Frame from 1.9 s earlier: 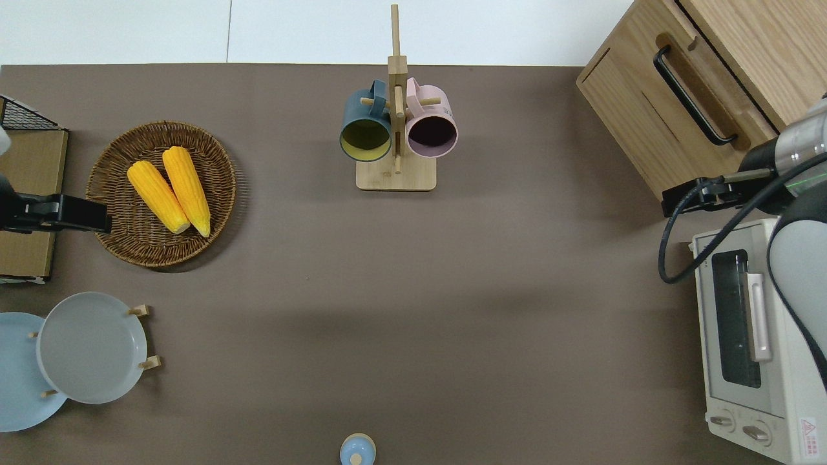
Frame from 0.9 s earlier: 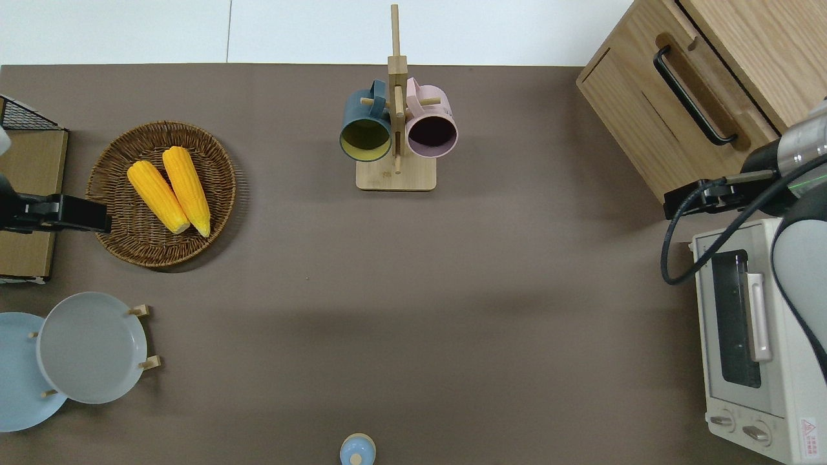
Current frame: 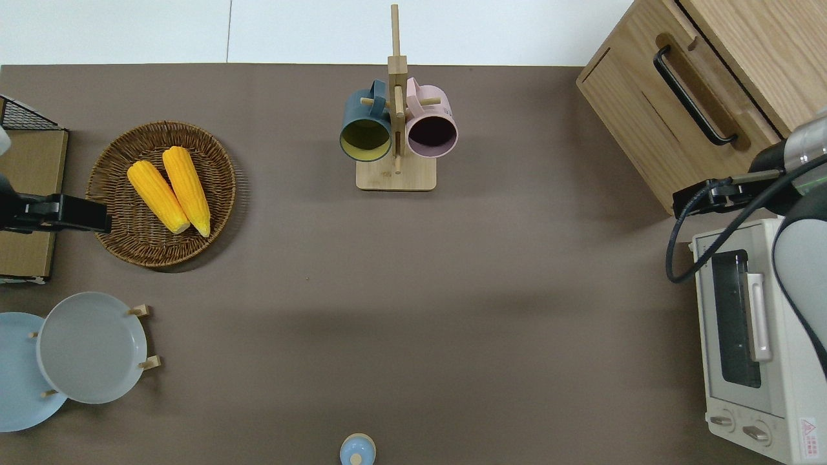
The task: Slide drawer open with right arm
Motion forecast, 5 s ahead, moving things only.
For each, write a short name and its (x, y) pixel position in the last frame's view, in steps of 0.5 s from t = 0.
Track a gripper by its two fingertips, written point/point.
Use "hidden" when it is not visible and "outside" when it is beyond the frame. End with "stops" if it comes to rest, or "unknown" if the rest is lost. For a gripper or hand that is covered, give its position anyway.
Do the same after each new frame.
right gripper: (675, 201)/(676, 212) (676, 206)/(677, 216) (676, 208)/(676, 218) (660, 203)/(655, 212) (756, 107)/(743, 117) (728, 89)/(717, 97) (700, 89)/(693, 96) (701, 89)/(696, 96) (700, 92)/(696, 98) stops

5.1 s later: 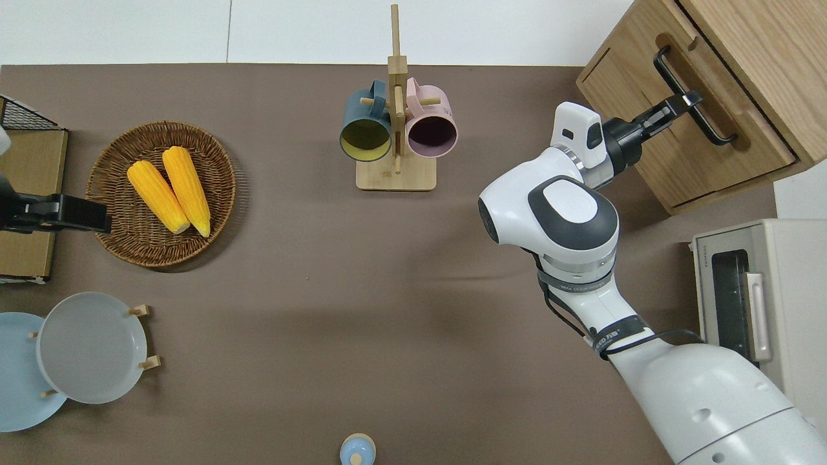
wooden drawer with black handle: (779, 53) (769, 58) (760, 64) (719, 87) (705, 95) (691, 102) (652, 126) (639, 133) stops
small green carton: hidden (747, 89) (738, 94) (699, 117) (686, 125) (673, 132) (637, 154) (625, 160) stops
right gripper: (698, 96)/(695, 101) (688, 102)/(687, 106) (677, 108)/(676, 112) (633, 131)/(632, 136) (619, 140)/(619, 144) (604, 148)/(604, 153) (561, 173)/(561, 178) (549, 181)/(549, 185) (547, 181)/(547, 185) (547, 170)/(547, 176) (544, 165)/(545, 171)

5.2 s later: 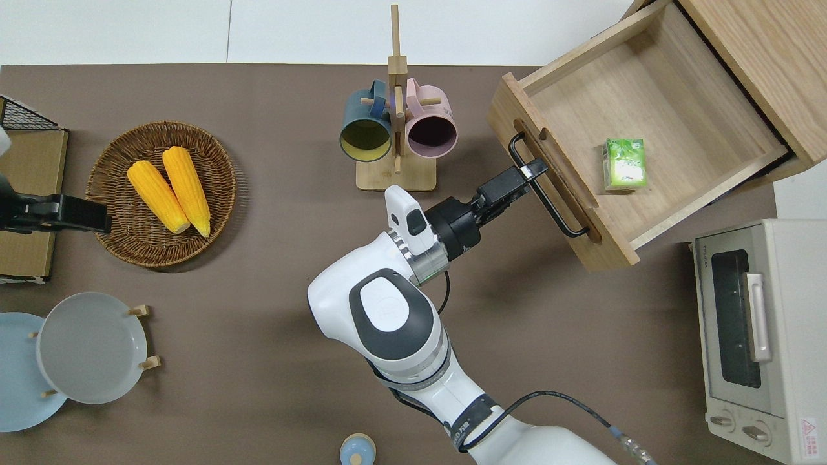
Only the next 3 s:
right gripper: (543, 164)/(544, 171) (526, 183)/(529, 189) (547, 196)/(546, 202) (570, 209)/(565, 215) (599, 220)/(591, 227) (655, 224)/(656, 233) (677, 225)/(677, 234)

